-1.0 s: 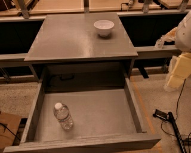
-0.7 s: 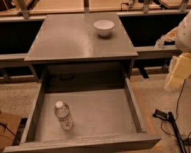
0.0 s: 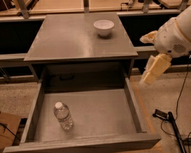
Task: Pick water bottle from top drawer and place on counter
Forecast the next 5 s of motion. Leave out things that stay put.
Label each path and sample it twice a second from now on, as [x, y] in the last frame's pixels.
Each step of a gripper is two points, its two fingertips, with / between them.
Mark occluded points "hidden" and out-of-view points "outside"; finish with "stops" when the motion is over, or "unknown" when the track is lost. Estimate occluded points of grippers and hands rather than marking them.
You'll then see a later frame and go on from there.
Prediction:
clear plastic water bottle: [64, 116] [64, 116] [64, 116] [64, 116] [64, 116] [64, 116] [64, 116] [64, 116] [63, 115] [60, 114] [58, 114]
robot gripper with yellow fingers: [141, 39]/[143, 84] [130, 43]/[131, 86] [119, 47]/[119, 89] [110, 55]/[107, 94] [103, 69]/[98, 107] [96, 84]/[89, 119] [88, 92]/[78, 124] [80, 96]/[66, 125] [71, 93]/[56, 122] [62, 95]/[51, 117] [56, 100]/[50, 112]

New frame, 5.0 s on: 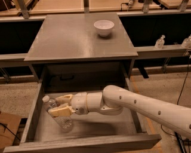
clear plastic water bottle: [58, 114] [71, 102] [87, 81] [96, 69] [95, 63] [92, 46] [85, 35] [77, 28] [74, 34] [73, 39] [73, 42]
robot gripper with yellow fingers: [56, 100]/[50, 112] [69, 89]/[63, 100] [85, 69]/[80, 80] [94, 55]/[87, 67] [93, 50]/[87, 62] [88, 33]/[85, 46] [81, 24]/[79, 38] [71, 17]/[71, 32] [67, 24]/[68, 38] [68, 28]/[68, 45] [69, 24]/[68, 51]

